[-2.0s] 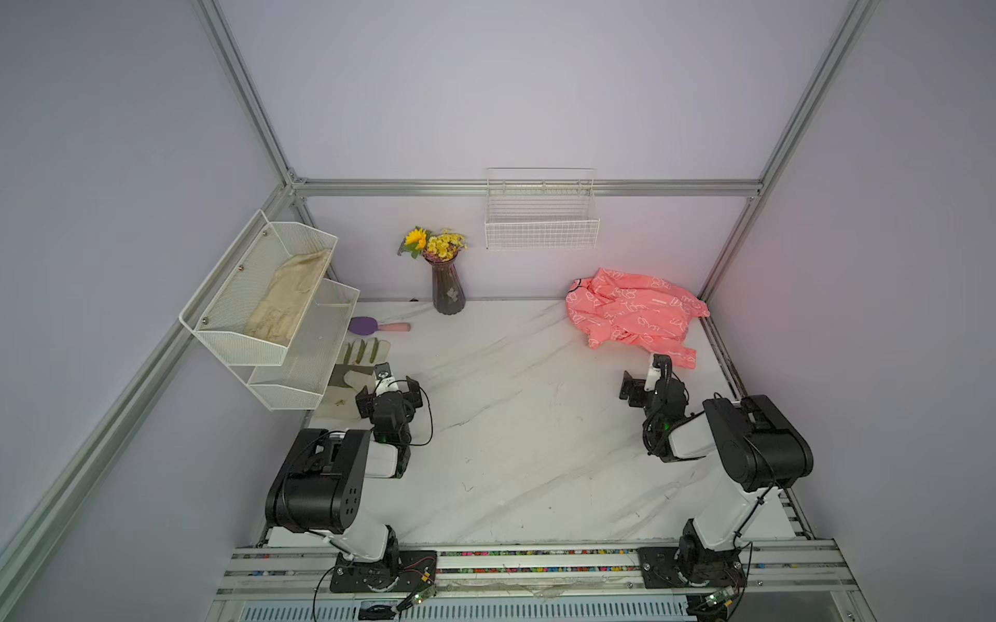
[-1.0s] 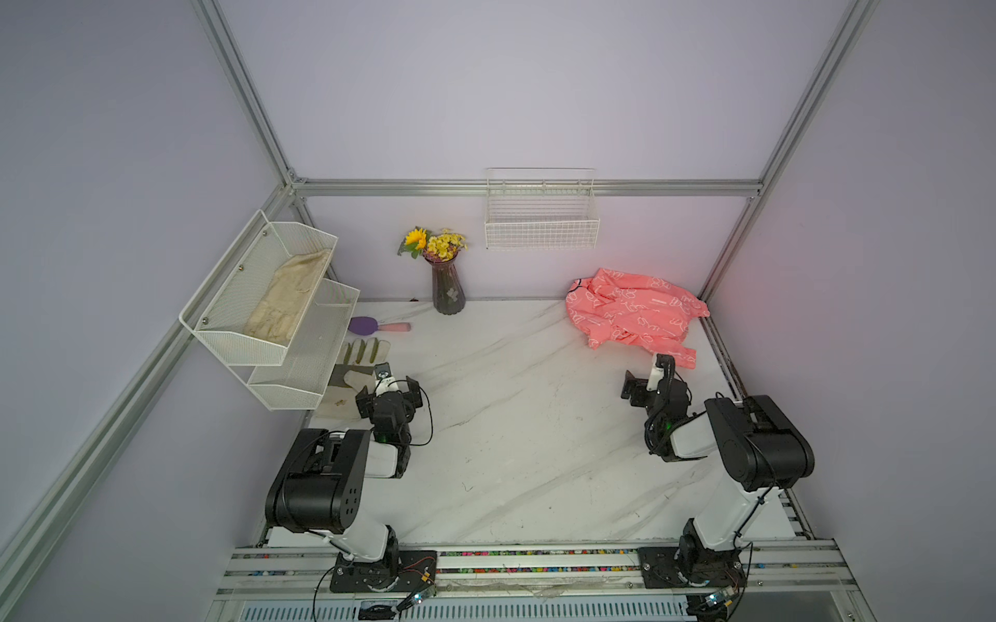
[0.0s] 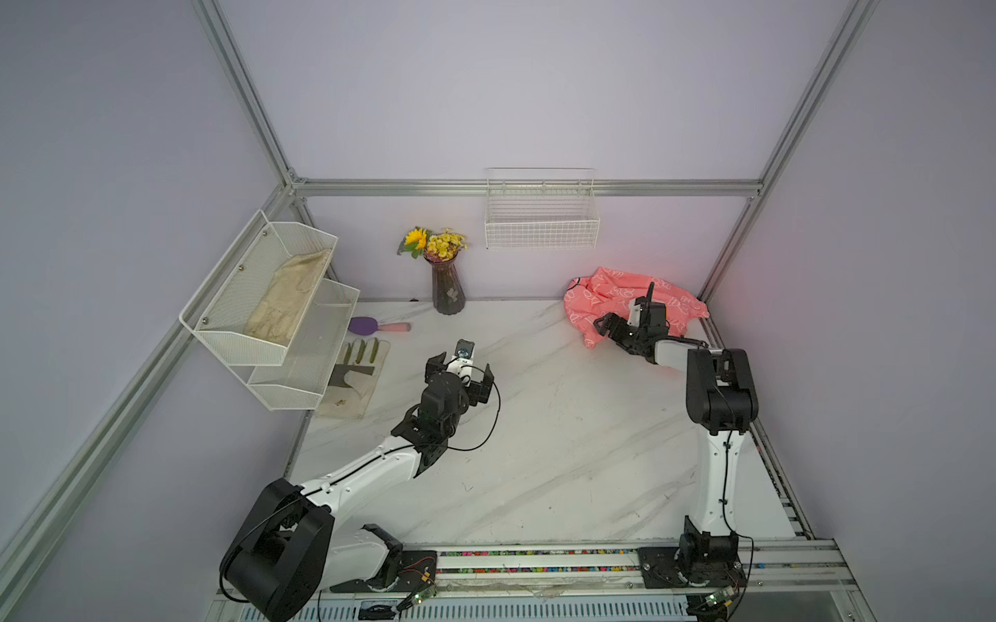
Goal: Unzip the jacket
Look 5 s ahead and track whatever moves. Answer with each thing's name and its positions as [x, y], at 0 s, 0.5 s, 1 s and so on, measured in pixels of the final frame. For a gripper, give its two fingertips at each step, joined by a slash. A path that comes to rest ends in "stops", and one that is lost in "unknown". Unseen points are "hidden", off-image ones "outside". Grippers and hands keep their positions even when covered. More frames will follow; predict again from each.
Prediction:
pink hooded jacket: [633, 313] [633, 319] [568, 389] [552, 382] [550, 379] [555, 375] [561, 371] [558, 370] [559, 373] [562, 390] [566, 392]
robot's left gripper: [446, 354]/[486, 366] [482, 378]/[515, 398] [505, 413]/[537, 446] [493, 425]/[527, 455] [512, 416]/[548, 438] [538, 410]/[554, 417] [542, 406]/[566, 420] [538, 401]/[570, 421] [566, 422]/[567, 422] [526, 431]/[527, 432] [503, 437]/[504, 438]
robot's right gripper: [594, 323]/[614, 336] [597, 338]/[597, 338] [542, 384]/[544, 384] [530, 359]/[531, 359] [529, 357]/[530, 357] [539, 349]/[540, 349] [545, 345]/[547, 346] [546, 345]/[548, 345] [553, 346]/[554, 346] [563, 397]/[593, 407] [602, 396]/[627, 423]

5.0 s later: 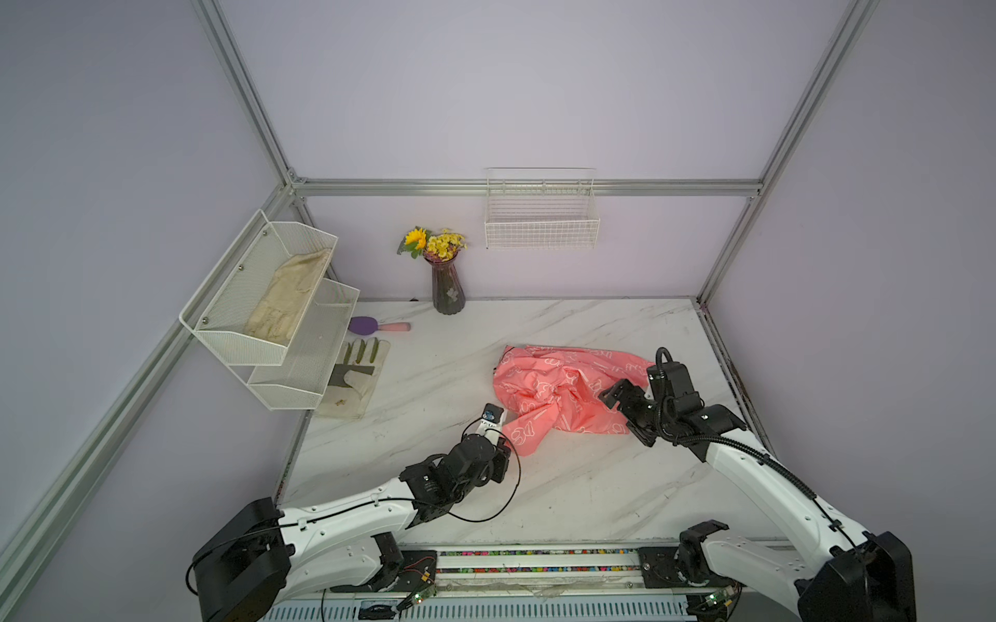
pink hooded jacket: [566, 392] [564, 392] [562, 392] [561, 391] [574, 380] [614, 380] [674, 403] [598, 457] [586, 450] stops
robot's left gripper: [503, 437]/[504, 438] [482, 431]/[483, 432] [467, 429]/[468, 429] [462, 428]/[463, 428] [440, 401]/[441, 401] [419, 379]/[420, 379] [403, 364]/[404, 365] [432, 395]/[433, 396] [402, 378]/[431, 383] [381, 369]/[423, 368] [418, 412]/[450, 399]
robot's right gripper: [602, 396]/[627, 423] [596, 384]/[606, 418] [596, 372]/[604, 403] [605, 372]/[608, 382] [631, 312]/[632, 313] [730, 292]/[731, 292] [823, 214]/[824, 215] [606, 340]/[606, 340] [568, 307]/[584, 314] [588, 318]/[607, 325] [576, 363]/[592, 375]

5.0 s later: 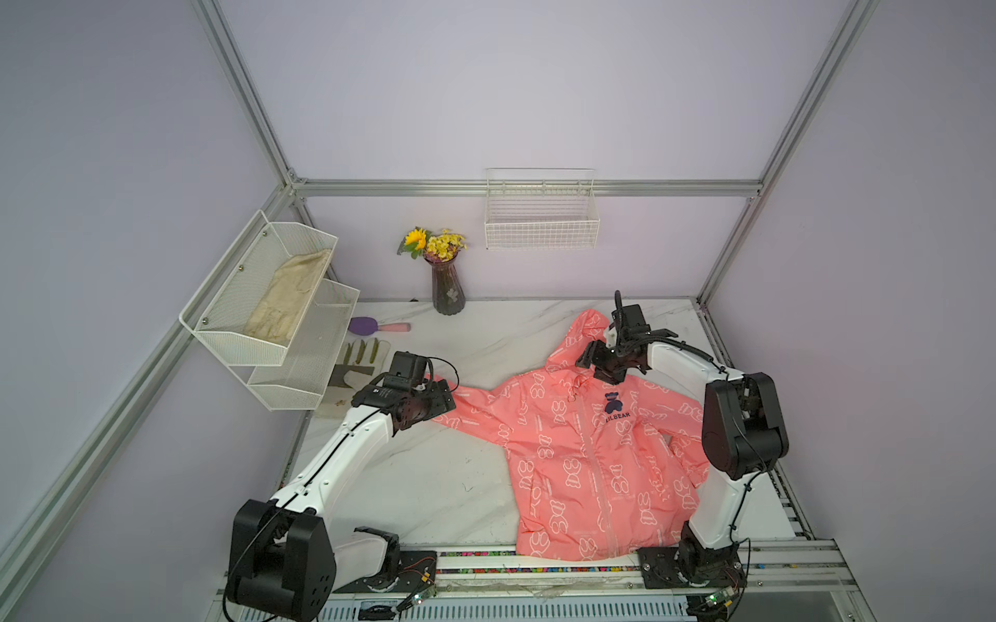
pink hooded jacket: [585, 445] [585, 445] [567, 422] [560, 417] stops
robot's left gripper: [418, 412]/[450, 399] [428, 417]/[457, 404] [432, 408]/[458, 397] [435, 391]/[459, 379] [484, 405]/[509, 396] [511, 418]/[537, 407] [514, 425]/[539, 413] [491, 420]/[513, 407] [453, 412]/[474, 398] [446, 406]/[469, 393] [452, 403]/[476, 390]
robot's right gripper: [576, 363]/[592, 375] [570, 370]/[576, 375] [532, 343]/[533, 344] [538, 336]/[556, 344] [685, 373]/[708, 401] [672, 414]/[687, 433] [665, 404]/[677, 419] [644, 371]/[645, 371] [656, 392]/[664, 380] [689, 351]/[722, 362] [683, 401]/[694, 426]

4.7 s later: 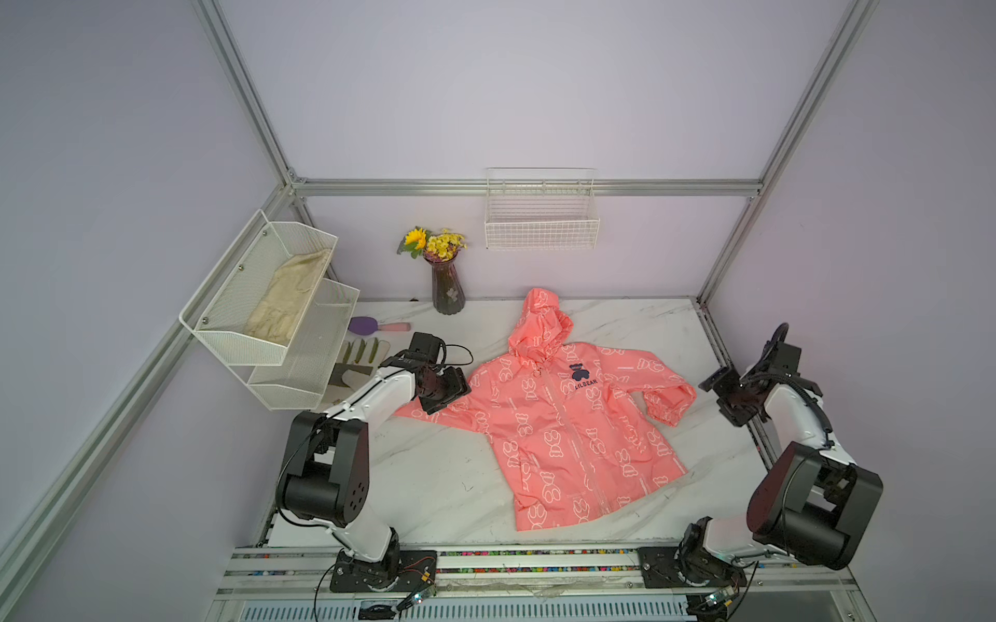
pink hooded jacket: [560, 417] [560, 417] [558, 416] [554, 415] [554, 415] [554, 415] [547, 415] [529, 415] [518, 415] stops
robot's left gripper: [447, 404]/[470, 391] [452, 403]/[477, 390] [453, 403]/[478, 389] [451, 396]/[470, 384] [446, 419]/[468, 402] [466, 427]/[485, 410] [492, 420]/[494, 418] [448, 408]/[448, 408] [446, 406]/[447, 406] [456, 406]/[457, 406] [460, 407]/[461, 406]
robot's right gripper: [700, 383]/[719, 407] [679, 405]/[689, 428] [653, 374]/[667, 386] [649, 347]/[650, 347] [647, 349]/[647, 348] [649, 307]/[649, 306] [639, 351]/[639, 350] [639, 400]/[639, 399] [638, 400]/[638, 400] [638, 443]/[643, 415] [622, 394]/[635, 388]

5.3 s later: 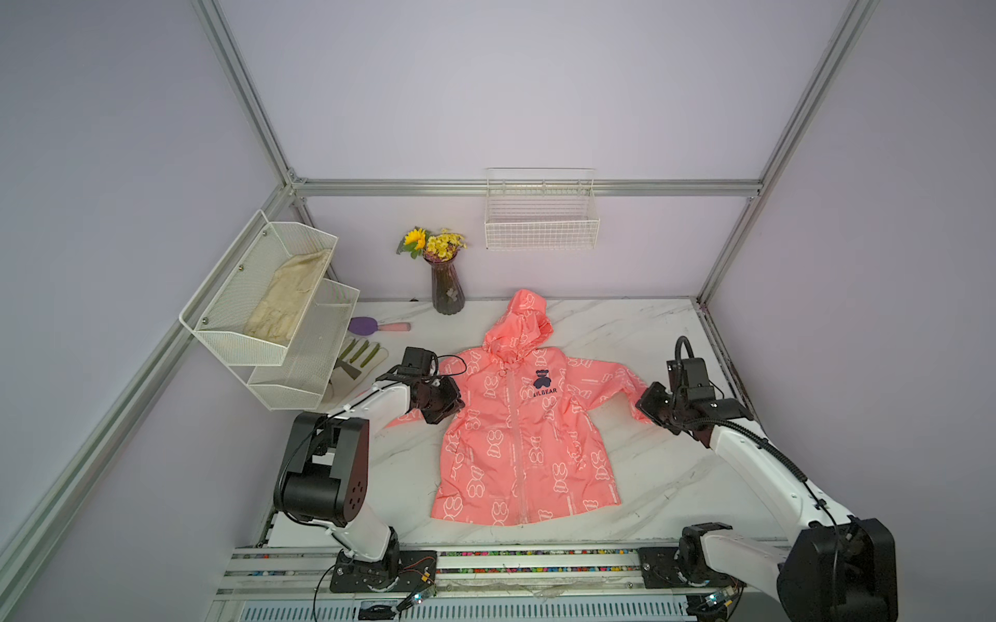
pink hooded jacket: [520, 415] [520, 415] [520, 415] [524, 415] [536, 418] [538, 418] [540, 420] [554, 432] [570, 446] stops
robot's left gripper: [463, 406]/[463, 405] [465, 407]/[465, 407] [467, 407]/[467, 406] [467, 407]/[467, 406] [464, 408]/[466, 406] [435, 381]/[464, 372] [466, 392]/[476, 387] [486, 425]/[489, 424] [482, 404]/[510, 398] [536, 355]/[558, 365] [566, 352]/[587, 365]
robot's right gripper: [645, 404]/[646, 404] [671, 417]/[671, 417] [663, 378]/[664, 378] [667, 402]/[667, 402] [713, 397]/[714, 399] [642, 334]/[652, 343] [562, 377]/[569, 380] [597, 396]/[599, 397] [609, 371]/[623, 379] [634, 338]/[650, 346] [632, 342]/[649, 350]

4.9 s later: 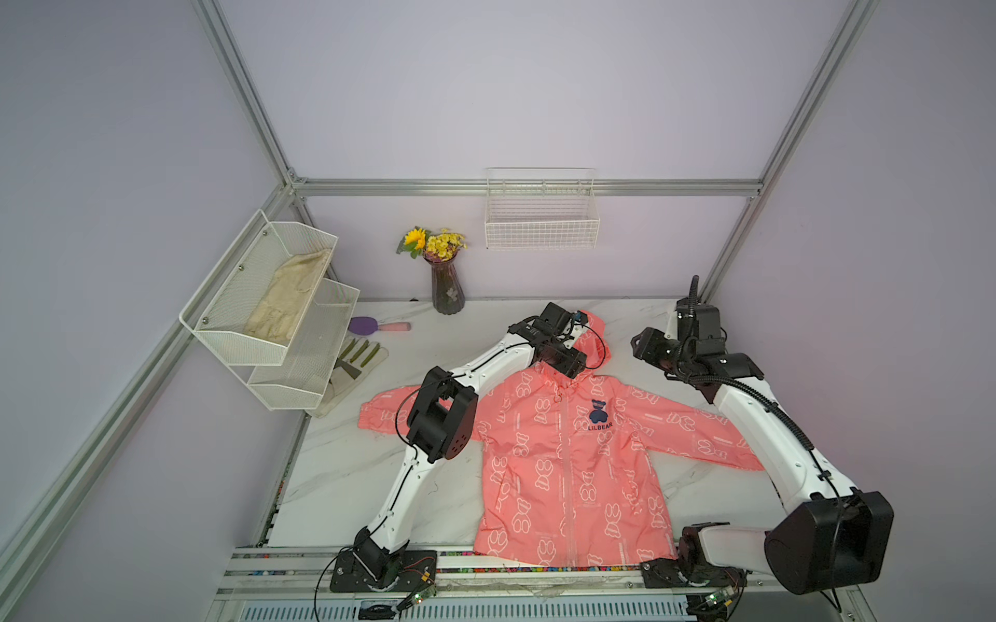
pink hooded jacket: [570, 446] [570, 446] [558, 429] [550, 417] [549, 417] [564, 441] [571, 453] [571, 453] [570, 447] [570, 438] [567, 433]
robot's left gripper: [563, 355]/[584, 368] [572, 358]/[593, 376] [565, 349]/[576, 356] [542, 337]/[563, 347] [529, 332]/[556, 341] [516, 335]/[543, 341] [573, 357]/[590, 377] [585, 351]/[599, 373] [585, 357]/[597, 373] [577, 348]/[588, 360] [562, 338]/[578, 350]
robot's right gripper: [633, 340]/[650, 349] [629, 344]/[649, 354] [629, 345]/[649, 355] [623, 349]/[640, 358] [585, 387]/[601, 394] [603, 409]/[604, 410] [620, 407]/[639, 416] [629, 382]/[649, 394] [633, 387]/[654, 398] [633, 391]/[653, 401] [631, 396]/[650, 406]

